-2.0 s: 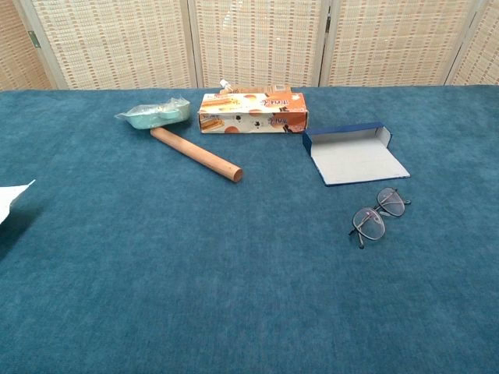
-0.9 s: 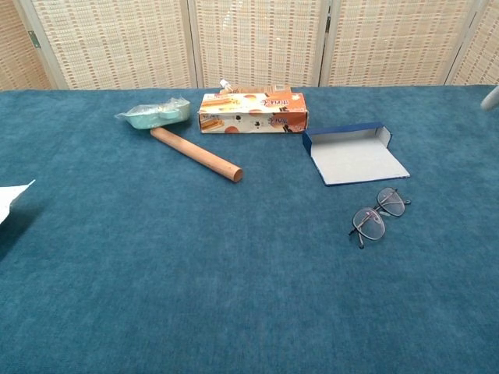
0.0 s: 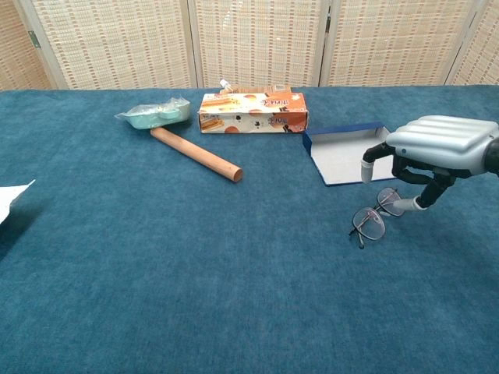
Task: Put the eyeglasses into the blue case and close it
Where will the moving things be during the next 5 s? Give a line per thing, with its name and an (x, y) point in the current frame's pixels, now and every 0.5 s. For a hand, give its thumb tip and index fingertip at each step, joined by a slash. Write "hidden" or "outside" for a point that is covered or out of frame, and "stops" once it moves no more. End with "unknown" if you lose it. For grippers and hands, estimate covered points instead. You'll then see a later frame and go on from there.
eyeglasses: (379, 215) (379, 215) (380, 216) (378, 195) (379, 157) (364, 144) (355, 148) (352, 150) (352, 150) (351, 149) (349, 147)
right robot hand: (395, 204)/(366, 181) (388, 215)/(368, 198) (382, 215)/(374, 206) (380, 195)/(376, 189) (380, 155)/(377, 149) (364, 141)/(362, 135) (357, 145)/(347, 136) (355, 147)/(337, 112) (354, 146)/(333, 96) (350, 142)/(330, 94) (346, 139)/(325, 92)

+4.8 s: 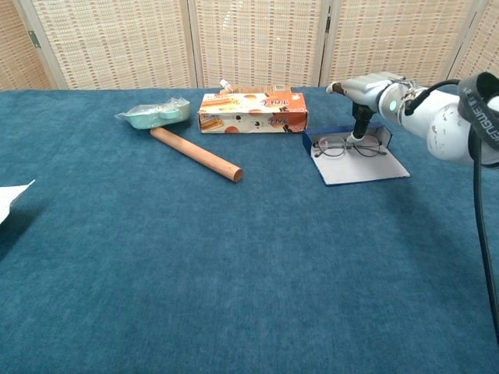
right robot hand: (347, 139)/(328, 90) (344, 139)/(321, 94) (373, 167)/(346, 128) (384, 182)/(355, 148) (376, 178)/(347, 144) (390, 176)/(360, 129) (396, 174)/(369, 118) (386, 175)/(363, 117) (386, 174)/(363, 118) (384, 178)/(363, 123) (382, 181)/(362, 126)

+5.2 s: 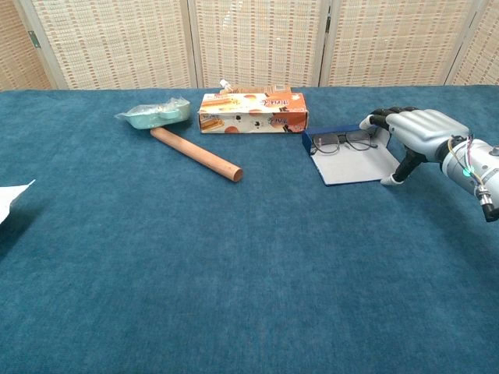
eyeglasses: (343, 143) (336, 137) (334, 136) (334, 136) (334, 137) (343, 147) (364, 174) hidden hidden hidden hidden
blue glasses case: (353, 153) (344, 143) (338, 138) (339, 139) (340, 139) (349, 150) (374, 176) (380, 178) (369, 175) (365, 175) (365, 175)
right robot hand: (382, 182)/(362, 127) (373, 163)/(356, 123) (362, 150)/(345, 115) (351, 156)/(347, 144) (352, 153)/(350, 146) (364, 159)/(363, 152) (397, 188)/(395, 181) (396, 176)/(393, 166) (373, 162)/(356, 146) (362, 156)/(336, 119) (370, 160)/(338, 107)

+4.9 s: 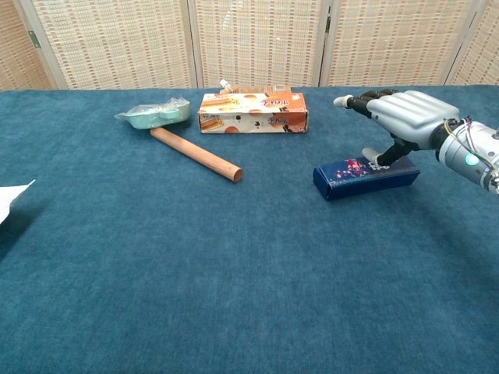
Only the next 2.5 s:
right robot hand: (364, 151)/(335, 102) (394, 194)/(350, 125) (373, 187)/(352, 155) (391, 173)/(363, 119) (402, 164)/(370, 97) outside

